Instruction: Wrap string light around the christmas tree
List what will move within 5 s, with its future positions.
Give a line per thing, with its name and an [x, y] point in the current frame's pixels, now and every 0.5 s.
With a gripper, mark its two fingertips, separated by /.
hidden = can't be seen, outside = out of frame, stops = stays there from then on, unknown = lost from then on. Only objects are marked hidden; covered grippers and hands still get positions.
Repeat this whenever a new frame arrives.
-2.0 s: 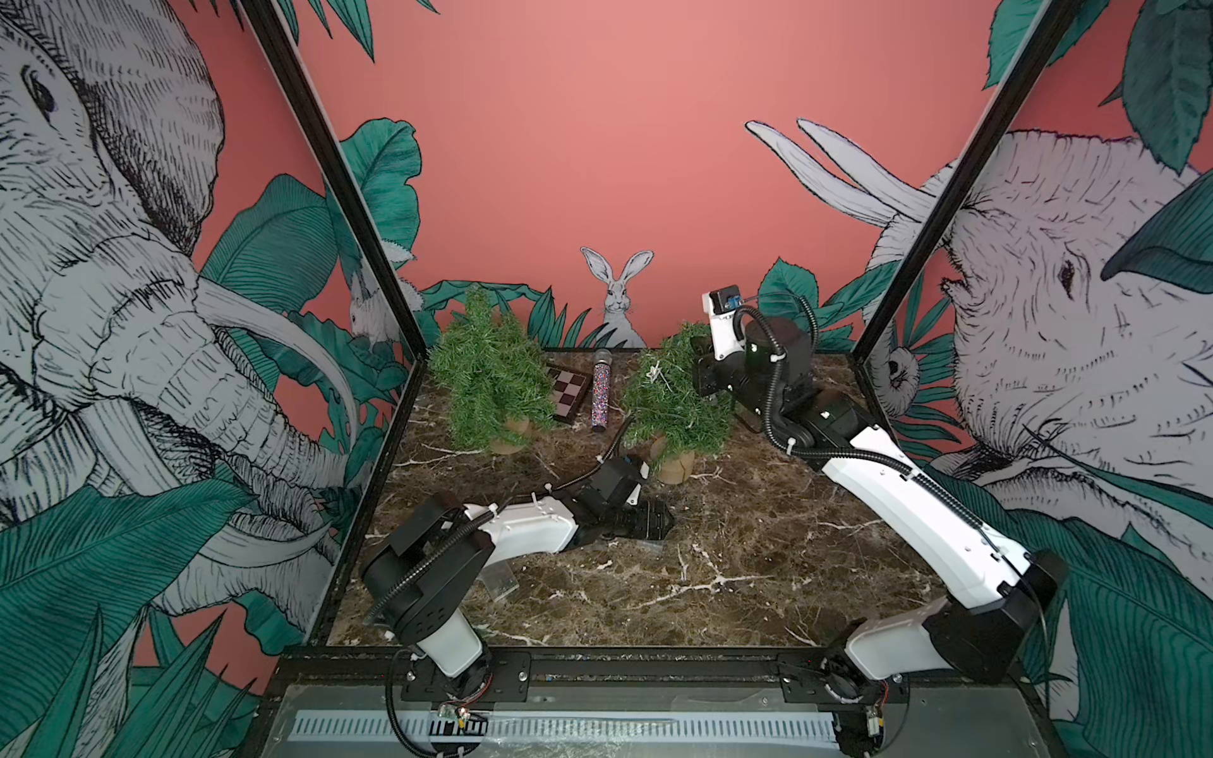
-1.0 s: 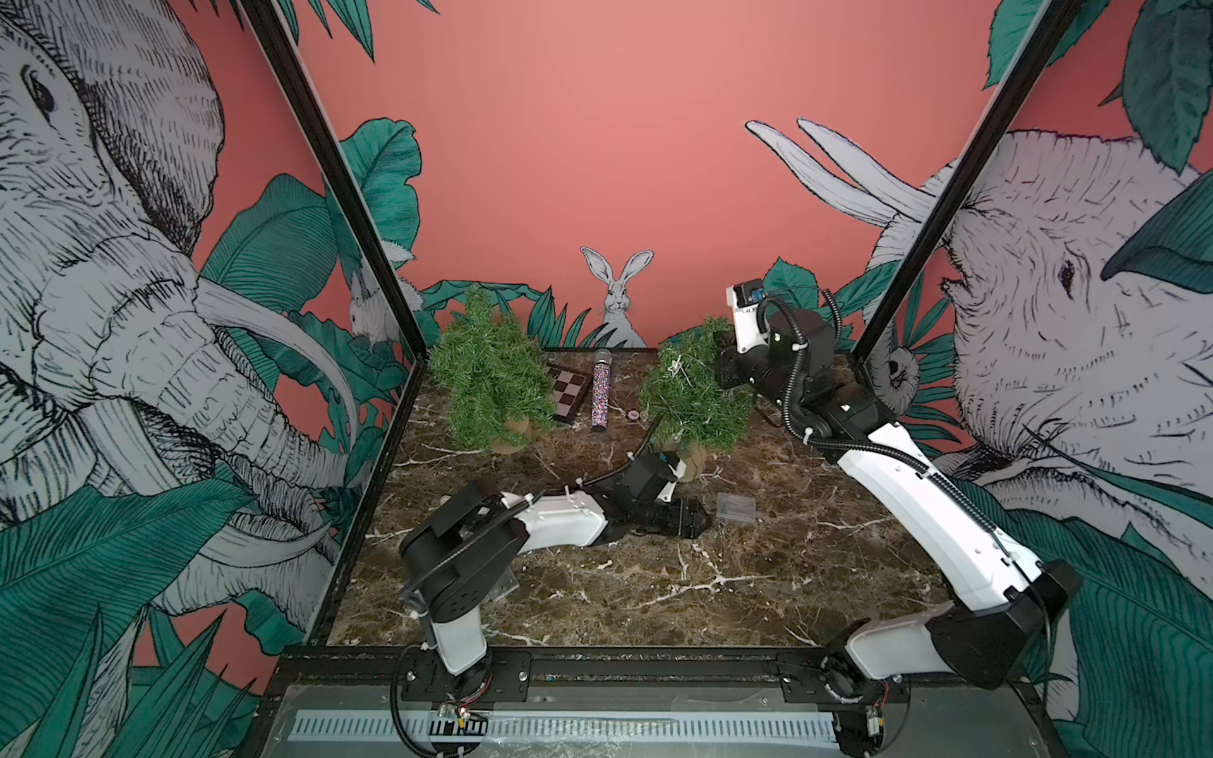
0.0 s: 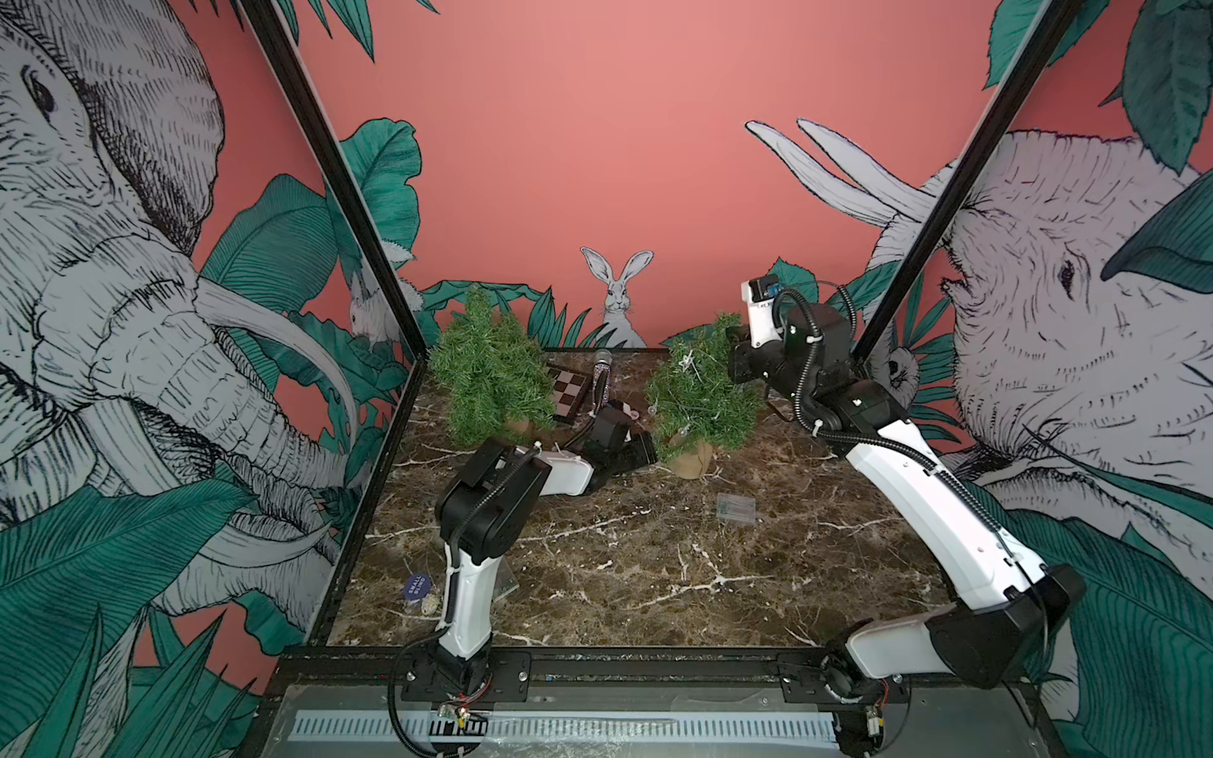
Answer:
small Christmas tree with star lights: [705, 396] [747, 394] [762, 405] [777, 416] [787, 421] [789, 418] stops
left gripper: [654, 443]/[658, 459] [715, 453]/[716, 468] [707, 457]/[708, 471] [700, 460]/[700, 474] [695, 460]/[695, 474] [678, 455]/[679, 470] [565, 455]/[570, 470] [495, 439]/[507, 456] [479, 434]/[493, 451] [481, 372]/[487, 389] [493, 336]/[502, 348]
right gripper: [730, 358]/[732, 368] [762, 358]/[764, 368] [774, 357]/[777, 368] [785, 355]/[790, 369] [777, 351]/[787, 375] [730, 353]/[748, 394] [616, 428]/[631, 453] [643, 489]/[661, 506] [686, 510]/[709, 527] [670, 503]/[691, 520] [649, 489]/[667, 509]

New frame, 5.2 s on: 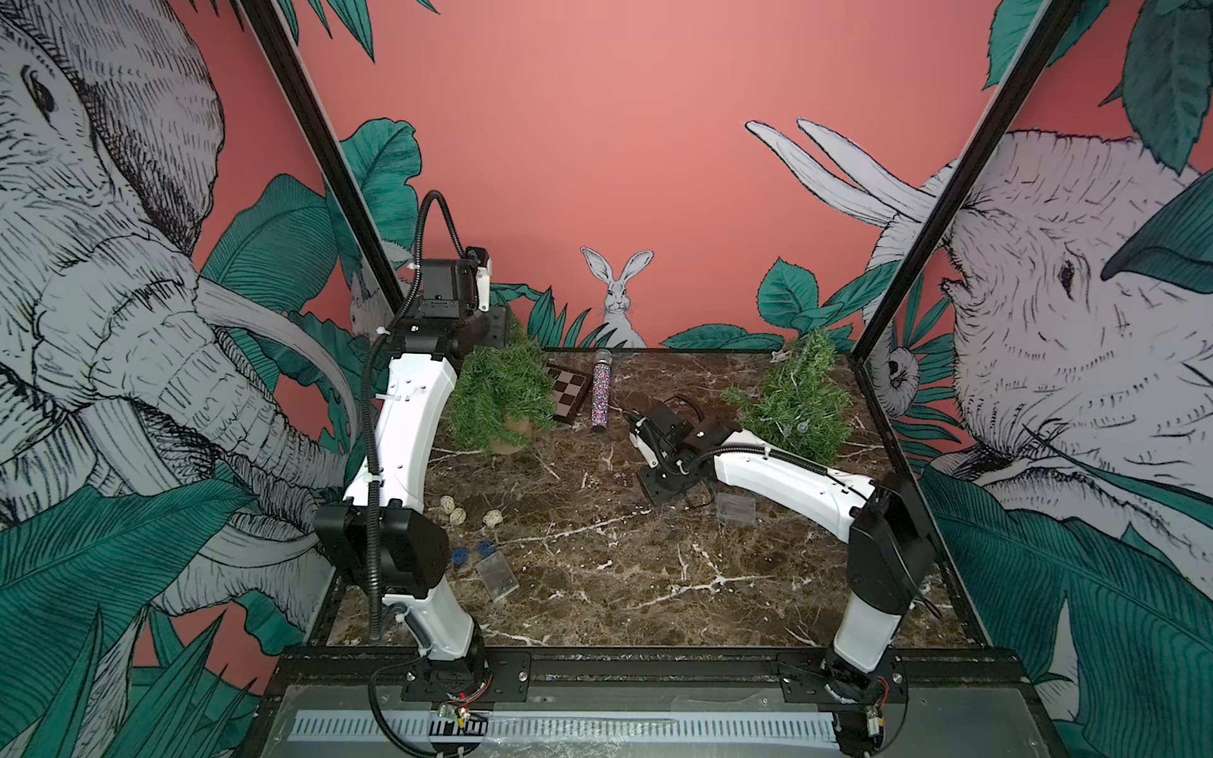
small green Christmas tree: [497, 377] [518, 372] [566, 395] [599, 431] stops
left gripper: [498, 322]/[508, 332] [522, 328]/[527, 335] [574, 360]/[580, 366] [612, 406]/[617, 412] [603, 415]/[612, 424] [579, 409]/[590, 428] [533, 420]/[542, 443] [502, 492]/[517, 502] [509, 560]/[534, 550] [519, 563]/[543, 548] [527, 558]/[548, 542]
right gripper: [641, 483]/[658, 504] [637, 472]/[652, 493] [648, 458]/[662, 479] [660, 445]/[672, 468] [663, 443]/[677, 466] [667, 440]/[680, 462] [662, 440]/[675, 463] [659, 442]/[672, 466] [658, 447]/[672, 470] [665, 459]/[679, 481] [631, 508]/[647, 532]

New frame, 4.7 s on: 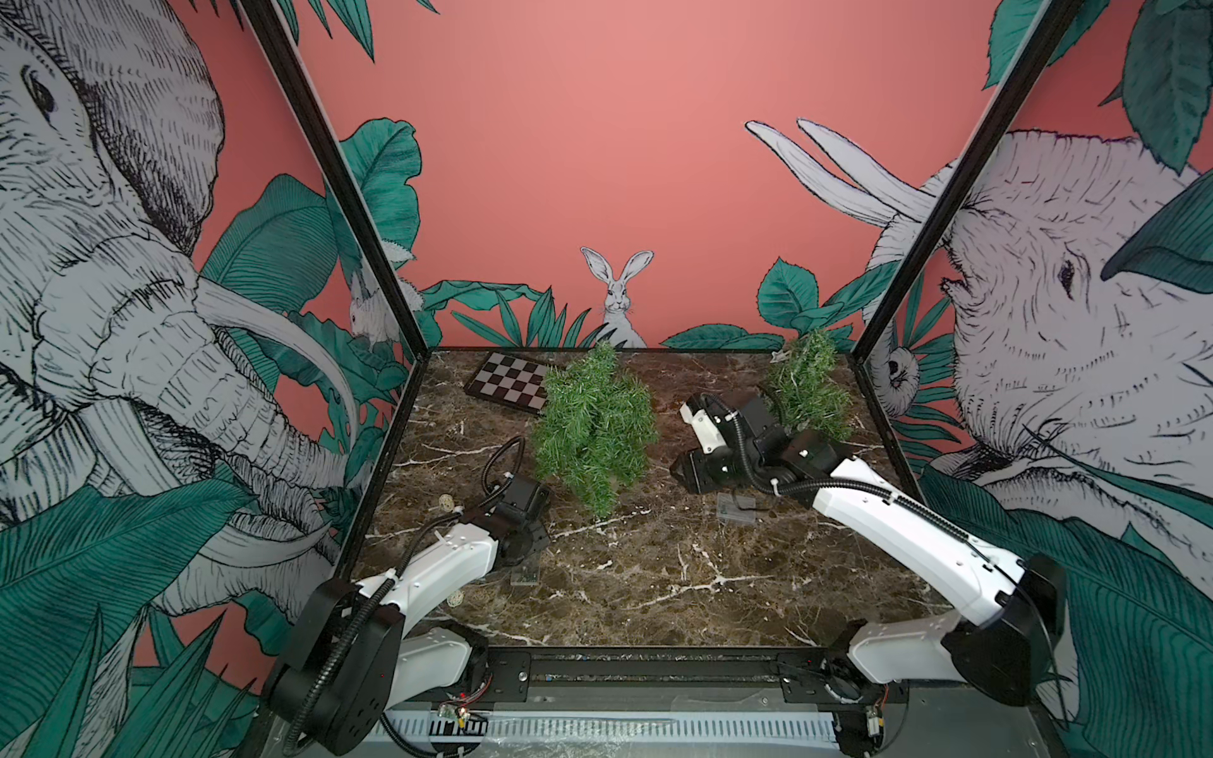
string light with white and blue balls: [481, 548] [483, 548] [485, 548] [491, 548] [505, 549] [516, 550] [519, 548] [519, 544] [525, 517] [528, 490] [523, 483]
left gripper: [521, 559]/[544, 542] [531, 557]/[552, 542] [535, 560]/[554, 545] [542, 564]/[561, 549] [560, 567]/[575, 551] [535, 562]/[549, 547] [507, 553]/[522, 539] [503, 526]/[516, 512] [506, 479]/[515, 477] [506, 448]/[511, 455] [497, 444]/[501, 450]
right gripper: [671, 468]/[686, 491] [605, 534]/[622, 559] [590, 513]/[605, 537] [585, 500]/[600, 524] [597, 517]/[613, 542] [593, 542]/[611, 568] [586, 553]/[605, 579] [586, 555]/[605, 581] [577, 548]/[597, 571] [569, 535]/[590, 557] [571, 521]/[591, 544]

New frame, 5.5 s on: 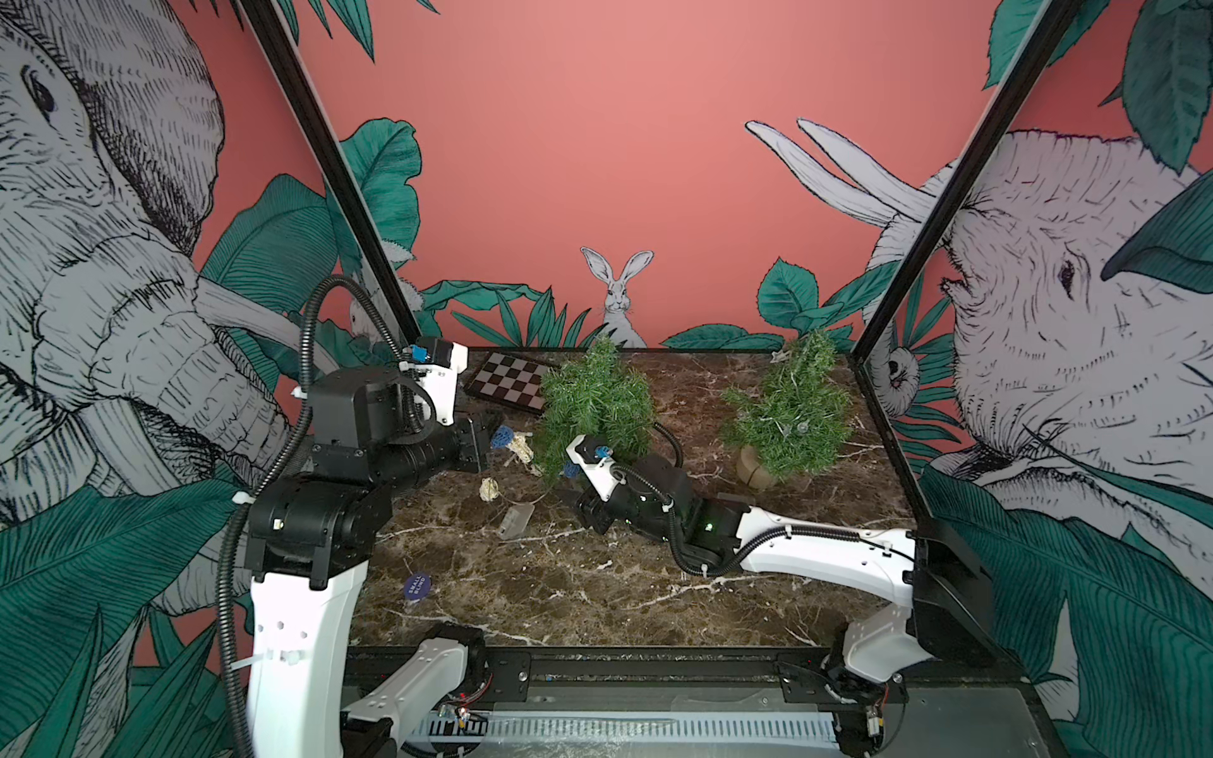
string light with white and blue balls: [517, 476] [500, 485] [484, 491] [472, 495] [469, 501] [476, 498] [476, 492] [476, 486] [478, 471] [482, 451] [505, 423]
left gripper: [487, 440]/[491, 445] [474, 447]/[478, 452] [461, 453]/[465, 458] [445, 463]/[449, 469] [440, 472]/[444, 478] [455, 464]/[459, 470] [452, 463]/[456, 468] [449, 461]/[452, 467] [448, 466]/[452, 471] [449, 474]/[453, 480] [479, 467]/[483, 473]
right gripper: [572, 508]/[591, 531] [538, 497]/[558, 520] [509, 481]/[529, 502] [484, 435]/[503, 456] [477, 413]/[496, 435] [504, 476]/[523, 495] [492, 465]/[508, 480] [480, 454]/[493, 466] [481, 411]/[491, 420] [491, 346]/[497, 353] [507, 312]/[513, 318]

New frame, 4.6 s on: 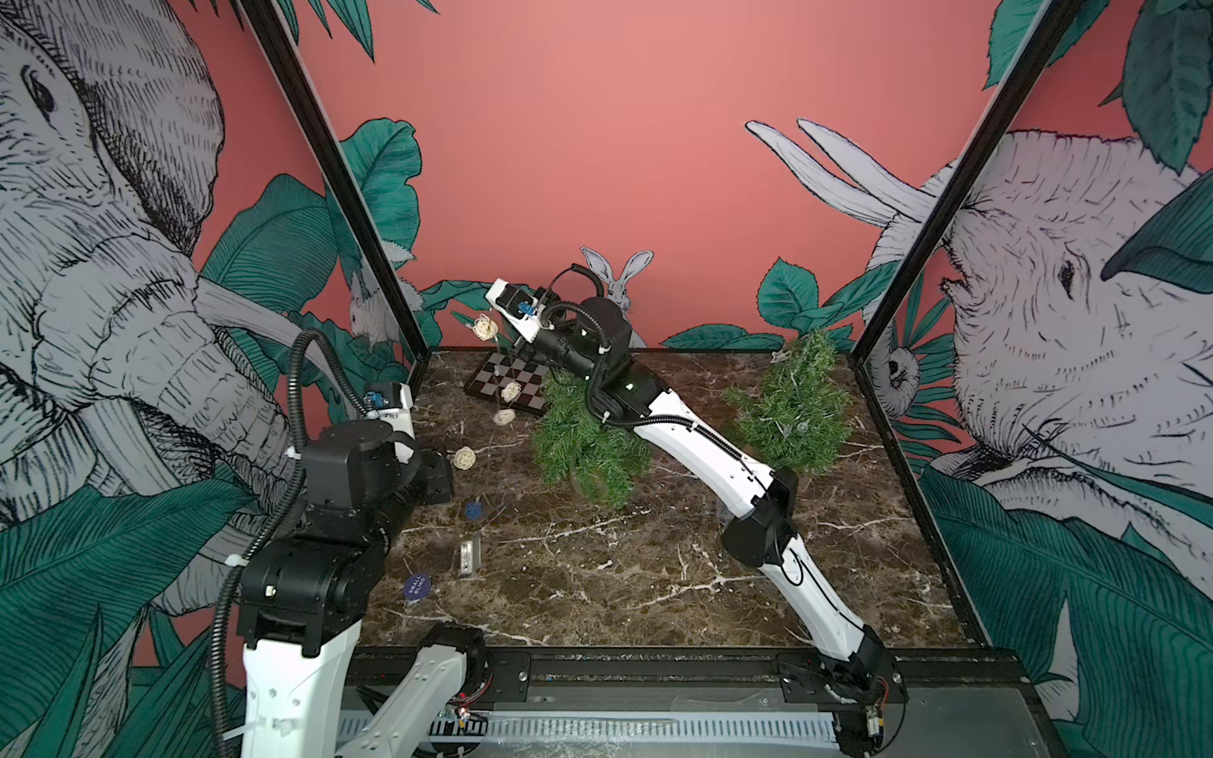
string light with white and blue balls: [483, 447] [509, 417] [537, 387] [564, 363] [579, 351] [586, 351] [610, 371] [625, 387] [625, 388] [631, 406] [627, 419]
left gripper: [449, 476]/[453, 481] [483, 464]/[486, 470] [496, 447]/[500, 453] [496, 420]/[500, 426] [486, 381]/[489, 387] [485, 371]/[489, 377] [519, 428]/[523, 434] [572, 464]/[574, 470] [576, 445]/[578, 451] [597, 470]/[597, 478] [582, 472]/[570, 500]
right gripper: [493, 334]/[498, 339] [514, 306]/[520, 312] [577, 271]/[583, 276] [653, 244]/[658, 249] [683, 242]/[688, 247] [701, 246]/[705, 252] [711, 254]/[715, 260] [707, 262]/[711, 267] [688, 271]/[692, 277] [686, 282]/[690, 288] [677, 313]/[680, 318]

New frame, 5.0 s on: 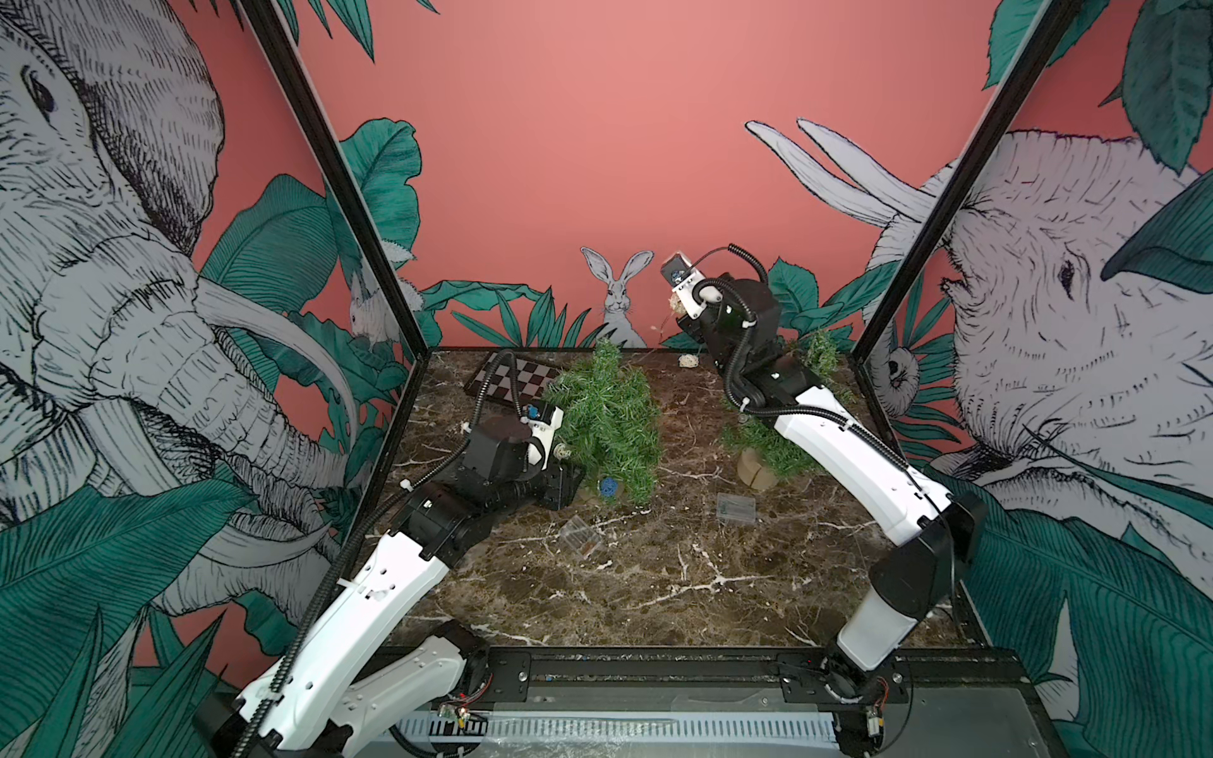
string light with white and blue balls: [627, 419] [644, 434] [646, 449] [646, 451] [642, 452] [629, 459] [612, 470] [603, 481] [600, 481] [595, 481] [588, 478]
left gripper: [582, 472]/[570, 500] [646, 493]/[624, 523] [715, 489]/[699, 510] [732, 483]/[716, 506] [726, 485]/[703, 514] [705, 491]/[661, 531] [643, 517]/[606, 557] [567, 531]/[525, 578] [516, 483]/[495, 529] [495, 431]/[483, 472] [502, 372]/[492, 409]
right gripper: [677, 313]/[680, 318] [726, 354]/[730, 362] [741, 388]/[745, 396] [739, 385]/[743, 392] [728, 391]/[732, 399] [705, 406]/[709, 415] [673, 424]/[682, 443] [660, 417]/[679, 447] [655, 400]/[677, 431] [650, 372]/[671, 404] [634, 339]/[656, 371]

